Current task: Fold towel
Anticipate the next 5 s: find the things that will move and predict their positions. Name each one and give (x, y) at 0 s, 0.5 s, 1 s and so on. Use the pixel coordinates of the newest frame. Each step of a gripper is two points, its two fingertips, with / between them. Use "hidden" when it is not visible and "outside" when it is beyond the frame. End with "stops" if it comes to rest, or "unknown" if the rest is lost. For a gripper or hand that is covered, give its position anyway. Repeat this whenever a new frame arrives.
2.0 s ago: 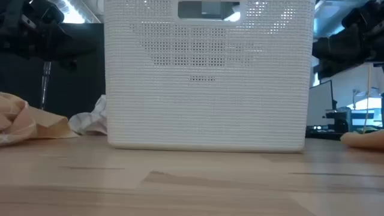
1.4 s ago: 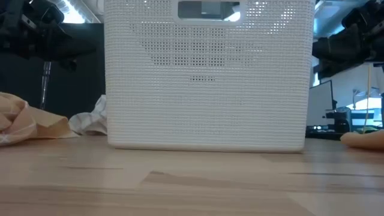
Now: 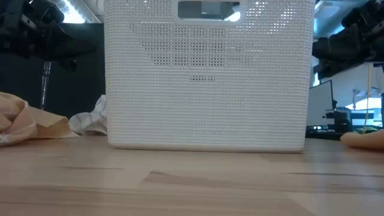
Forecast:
yellow checked towel: (21, 119) (21, 119) (21, 119) (21, 119) (21, 119) (21, 119) (21, 120) (20, 120) (20, 119) (20, 115) (23, 108)
left gripper: (97, 48)/(94, 47) (98, 23)/(95, 21) outside outside outside outside outside outside outside outside outside
right gripper: (295, 50)/(298, 49) (294, 49)/(296, 47) (295, 35)/(298, 33) (295, 36)/(298, 34) (295, 37)/(298, 35) (294, 41)/(296, 39) (292, 45)/(294, 43) (297, 8)/(299, 6) outside outside outside

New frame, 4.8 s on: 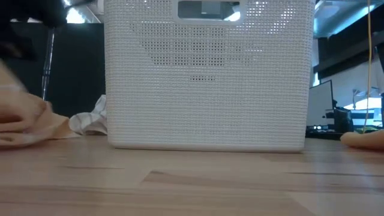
white plastic basket: (208, 71) (208, 71) (208, 71) (208, 71) (209, 69) (212, 69) (224, 70) (248, 72) (266, 81) (281, 73) (297, 84)
yellow checked towel: (19, 113) (30, 101) (33, 97) stops
left gripper: outside outside outside outside outside outside outside (201, 27)/(196, 26) (233, 49)/(228, 48) (255, 50)/(250, 49) (270, 63)/(266, 61)

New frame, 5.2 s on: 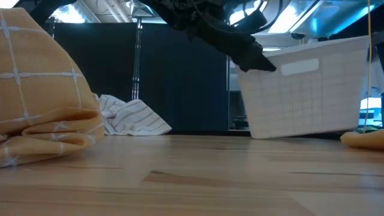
white plastic basket: (304, 90) (315, 86) (310, 86) (313, 89) stops
left gripper: (276, 70)/(271, 68) (281, 71)/(276, 69) (283, 56)/(278, 56) (292, 46)/(270, 46) outside outside outside outside outside outside outside

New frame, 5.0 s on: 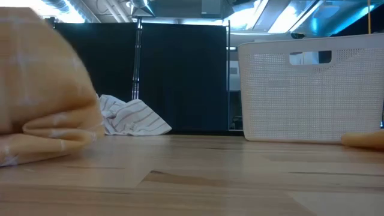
yellow checked towel: (35, 94) (105, 87) (159, 93) (156, 93) (152, 91) (148, 83) (164, 77) (184, 73) (200, 70) (196, 73) (190, 79)
right gripper: outside outside outside (132, 47)/(149, 62) (114, 53)/(127, 65) outside outside outside outside outside outside

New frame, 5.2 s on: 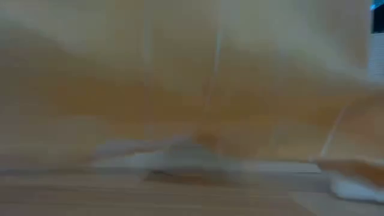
yellow checked towel: (186, 81) (154, 85) (122, 90) (105, 93) (140, 93) (145, 96) (148, 103) (141, 108) (145, 118) (152, 132) (163, 144)
right gripper: outside outside outside outside outside outside outside (236, 35)/(239, 34) (269, 71)/(272, 69) (293, 98)/(300, 96) (309, 110)/(326, 106)

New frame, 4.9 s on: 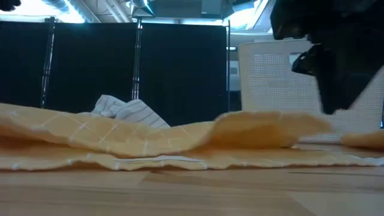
yellow checked towel: (162, 144) (165, 145) (171, 154) (177, 163) (176, 163) (174, 159) (178, 165) (180, 168) (175, 169) (168, 170) (168, 169)
left gripper: outside outside outside outside outside (96, 87)/(90, 90) (51, 115)/(45, 117) (24, 132)/(18, 133) outside outside outside
right gripper: (327, 113)/(347, 108) (236, 100)/(241, 100) (282, 111)/(300, 111) (327, 122)/(359, 123) (274, 149)/(293, 164) (272, 151)/(289, 164) (271, 150)/(285, 157) (269, 149)/(282, 152) (260, 153)/(272, 158) (265, 143)/(275, 151) (305, 104)/(315, 111)

